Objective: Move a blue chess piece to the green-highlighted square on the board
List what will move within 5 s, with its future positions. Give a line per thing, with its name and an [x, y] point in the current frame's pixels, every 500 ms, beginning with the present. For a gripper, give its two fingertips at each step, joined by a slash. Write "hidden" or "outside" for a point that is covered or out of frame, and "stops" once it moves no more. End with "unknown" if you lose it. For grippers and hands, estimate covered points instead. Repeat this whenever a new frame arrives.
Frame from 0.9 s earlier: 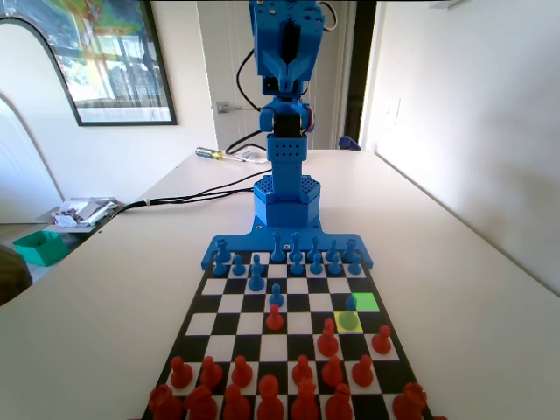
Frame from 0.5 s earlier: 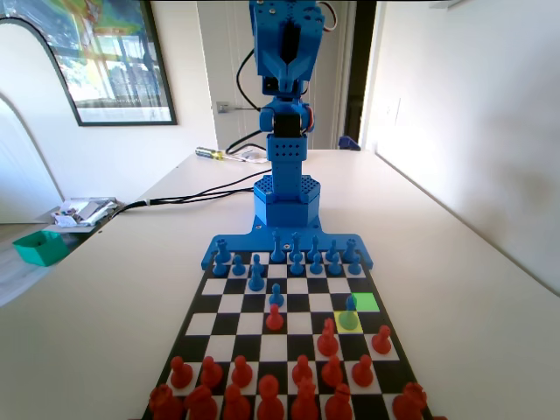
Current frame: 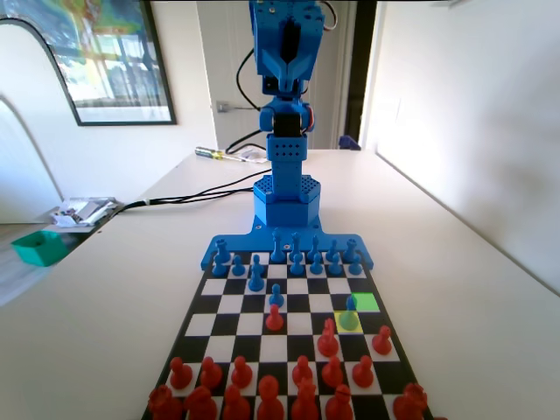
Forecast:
gripper: [278, 110]/[278, 110] [281, 111]/[283, 111] [285, 97]/[285, 97] [293, 202]/[293, 202] [319, 253]/[328, 251] [324, 259]/[335, 255] [336, 263]/[351, 252] [338, 286]/[348, 274] [349, 326]/[360, 314] [336, 324]/[346, 312] [349, 330]/[358, 319]

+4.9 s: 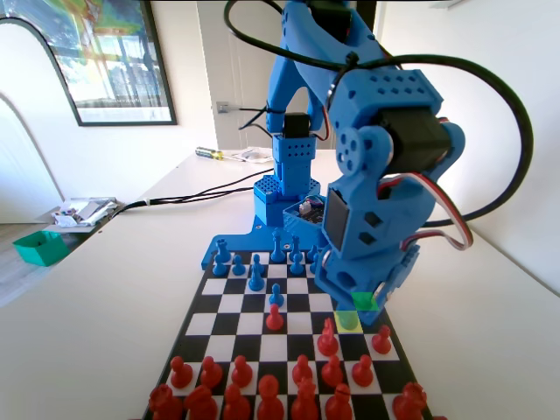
blue chess bishop: [349, 314] [350, 312] [361, 298] [367, 290] stops
gripper: [345, 328]/[355, 317] [347, 327]/[350, 324] [345, 308]/[347, 306] [362, 301]/[364, 299] [362, 305]/[365, 302] [362, 304]/[371, 293] [381, 248]/[391, 242] [301, 104]/[311, 104] [266, 77]/[270, 77] [274, 117]/[275, 118] [278, 109]/[278, 109]

